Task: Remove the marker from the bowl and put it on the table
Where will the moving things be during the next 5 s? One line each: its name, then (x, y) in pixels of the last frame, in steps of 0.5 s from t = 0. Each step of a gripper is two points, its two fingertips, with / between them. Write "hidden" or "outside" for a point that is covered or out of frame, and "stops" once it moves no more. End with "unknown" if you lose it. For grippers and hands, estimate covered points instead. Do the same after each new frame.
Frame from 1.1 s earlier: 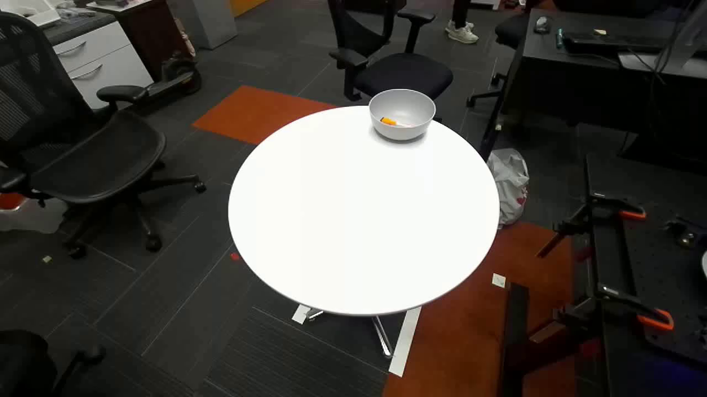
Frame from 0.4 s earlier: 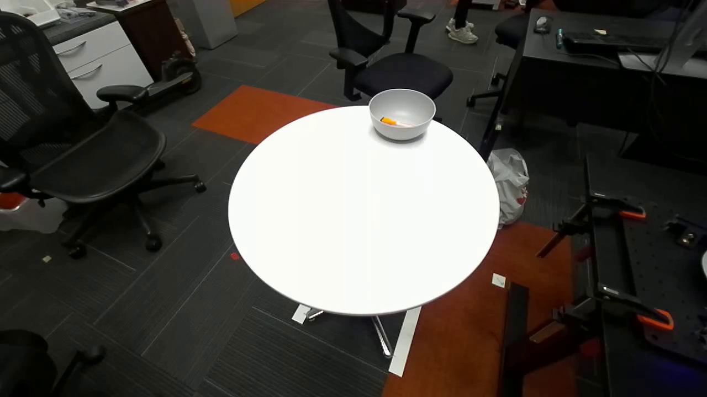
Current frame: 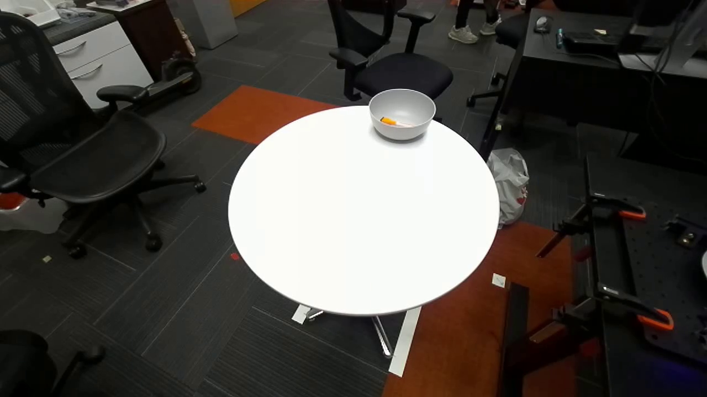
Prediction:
gripper: (630, 7)/(623, 48) (523, 1)/(503, 27) (466, 28)/(446, 51) (435, 51)/(416, 72) (420, 71)/(404, 92) (421, 76)/(406, 96) (420, 77)/(404, 97) (413, 83)/(397, 103) (409, 94)/(394, 113) (407, 104)/(393, 123) (408, 114)/(394, 131)

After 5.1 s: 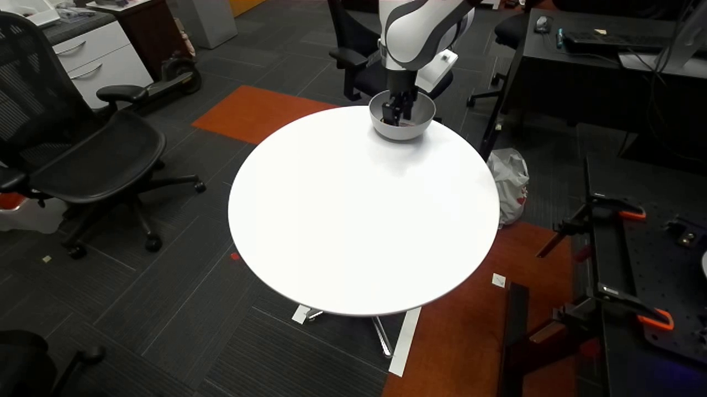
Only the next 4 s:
marker with orange cap: (399, 125) (399, 124) (401, 117) (408, 111) (416, 105) (424, 112) (432, 144) (432, 155) (426, 166)
gripper: (407, 118)/(395, 132) (402, 127)/(399, 131) (402, 119)/(400, 121) (409, 92)/(407, 95) (414, 86)/(411, 89) (424, 114)/(422, 118) (432, 148)/(430, 152) (432, 156)/(430, 159) (427, 150)/(420, 161)

